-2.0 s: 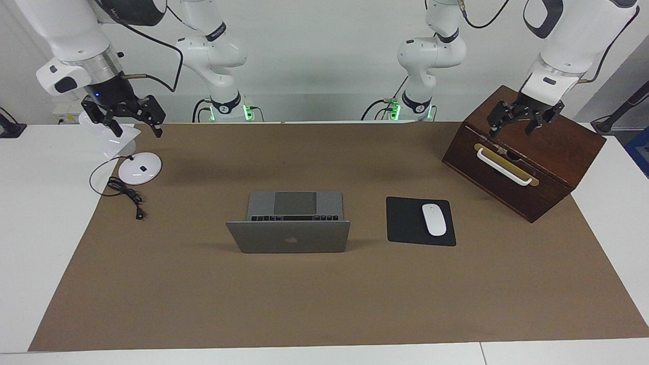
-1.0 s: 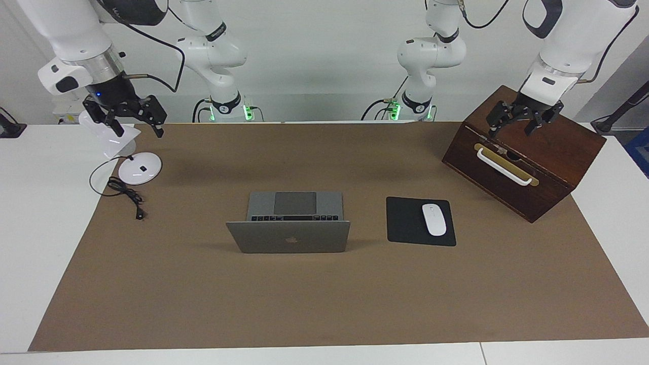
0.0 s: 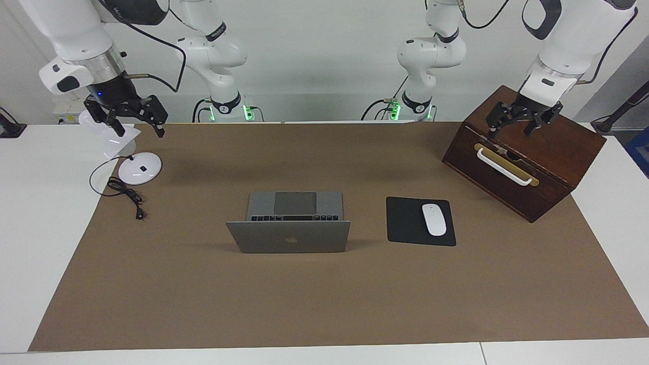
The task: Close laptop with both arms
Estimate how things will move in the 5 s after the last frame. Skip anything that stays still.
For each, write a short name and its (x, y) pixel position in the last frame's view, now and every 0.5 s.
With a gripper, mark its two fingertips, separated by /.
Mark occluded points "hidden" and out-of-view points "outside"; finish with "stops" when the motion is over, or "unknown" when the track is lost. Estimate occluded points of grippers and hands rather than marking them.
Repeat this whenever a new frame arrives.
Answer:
robot's left gripper: (493, 135)/(526, 133) (494, 136)/(527, 133) (495, 136)/(528, 133) (495, 140)/(527, 137) (502, 144)/(513, 143) (501, 145)/(501, 145) (478, 156)/(478, 156) (441, 164)/(442, 164) (402, 163)/(402, 163) (373, 168)/(374, 168) (354, 181)/(354, 181)
robot's right gripper: (124, 134)/(160, 135) (124, 134)/(160, 135) (123, 135)/(160, 136) (120, 143)/(157, 144) (116, 162)/(145, 163) (117, 192)/(118, 192) (116, 225)/(116, 225) (149, 278)/(149, 278) (195, 280)/(196, 280) (240, 271)/(241, 271) (253, 267)/(253, 267)

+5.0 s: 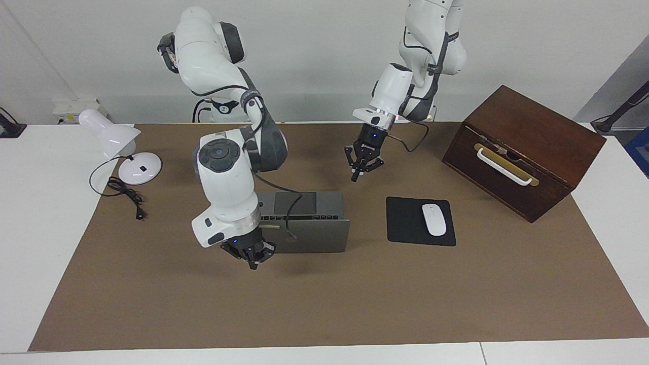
robot's left gripper: (354, 181)/(354, 181) (341, 188)/(341, 188) (334, 196)/(334, 196) stops
robot's right gripper: (253, 267)/(254, 267) (255, 260)/(255, 260) (259, 255)/(260, 255) (283, 233)/(283, 233) (282, 226)/(283, 226) (283, 220)/(283, 220) (283, 224)/(283, 224) (283, 224)/(283, 224) (283, 225)/(283, 225) (283, 225)/(283, 225) (280, 220)/(280, 220)

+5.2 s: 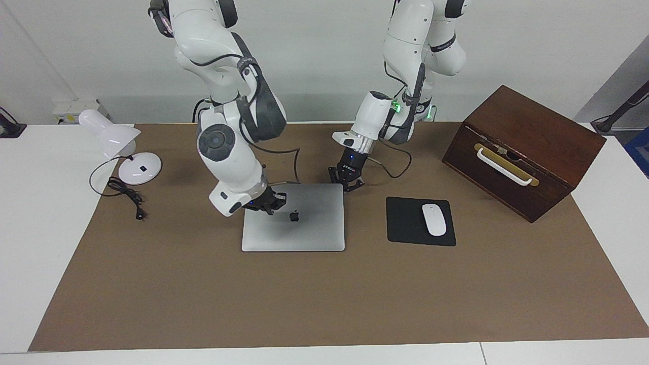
robot's left gripper: (337, 200)/(337, 200) (337, 200)/(338, 201) (339, 201)/(340, 201) (346, 196)/(346, 196) (356, 183)/(356, 183) (377, 176)/(377, 176) (420, 161)/(421, 161) (443, 151)/(463, 154) (479, 146)/(511, 146) (499, 139)/(532, 138) (500, 135)/(533, 134)
robot's right gripper: (270, 213)/(271, 213) (205, 182)/(205, 182) (157, 166)/(157, 166) (156, 168)/(171, 168) (145, 162)/(181, 163) stops

